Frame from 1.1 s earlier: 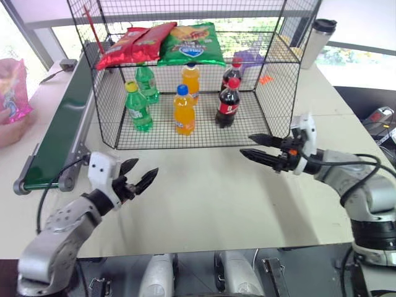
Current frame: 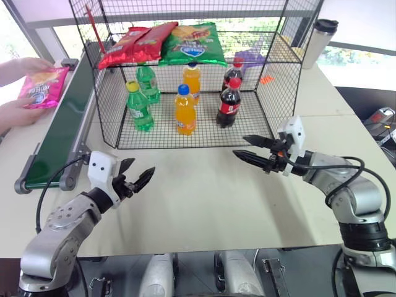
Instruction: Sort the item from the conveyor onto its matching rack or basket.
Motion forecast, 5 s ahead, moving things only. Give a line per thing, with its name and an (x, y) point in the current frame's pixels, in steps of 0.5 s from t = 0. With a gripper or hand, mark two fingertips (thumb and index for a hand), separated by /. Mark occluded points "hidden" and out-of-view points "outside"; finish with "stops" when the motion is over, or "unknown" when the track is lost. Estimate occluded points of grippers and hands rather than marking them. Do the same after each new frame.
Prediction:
pink chip bag: (45, 87) (63, 58) (93, 56) (82, 73) (73, 91) (63, 113) (52, 142) (43, 164) (42, 161) (32, 143) (24, 70)
left gripper: (135, 158)/(155, 167) (135, 154)/(159, 165) (134, 155)/(158, 166) (111, 158)/(138, 171) (29, 165)/(64, 186) (2, 199)/(26, 210) (11, 187)/(34, 207) (18, 179)/(39, 202) (24, 170)/(32, 184) (16, 169)/(20, 174) outside
right gripper: (243, 137)/(232, 151) (241, 136)/(227, 155) (239, 136)/(225, 155) (234, 134)/(223, 153) (220, 127)/(214, 149) (195, 137)/(193, 162) (198, 137)/(196, 161) (200, 136)/(196, 161) (202, 135)/(196, 159) (202, 134)/(196, 158) (203, 121)/(197, 144)
hand on the left: (35, 100)/(45, 108) (45, 72)/(62, 77) (81, 62)/(91, 69) outside outside outside outside outside outside outside outside
hand on the right: (47, 69)/(54, 66) (66, 43)/(70, 39) (93, 38)/(99, 36) outside outside outside outside outside outside outside outside

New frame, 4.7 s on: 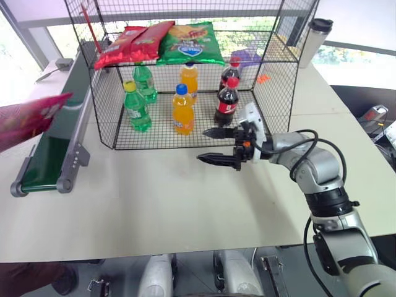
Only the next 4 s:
pink chip bag: (24, 123) (24, 34) (72, 37) (121, 40) (142, 52) (181, 57) (253, 34) (254, 31) (246, 38)
left gripper: outside outside outside (53, 35)/(49, 32) (59, 56)/(52, 46) (58, 80)/(49, 65) (102, 110)/(96, 101) (134, 123)/(127, 117) (135, 126)/(126, 121)
right gripper: (202, 133)/(197, 157) (204, 113)/(197, 135) (198, 87)/(191, 110) (192, 60)/(184, 85) (197, 69)/(190, 81) (220, 73)/(216, 75) (279, 53)/(276, 47) (273, 45)/(270, 36) (259, 48)/(256, 39)

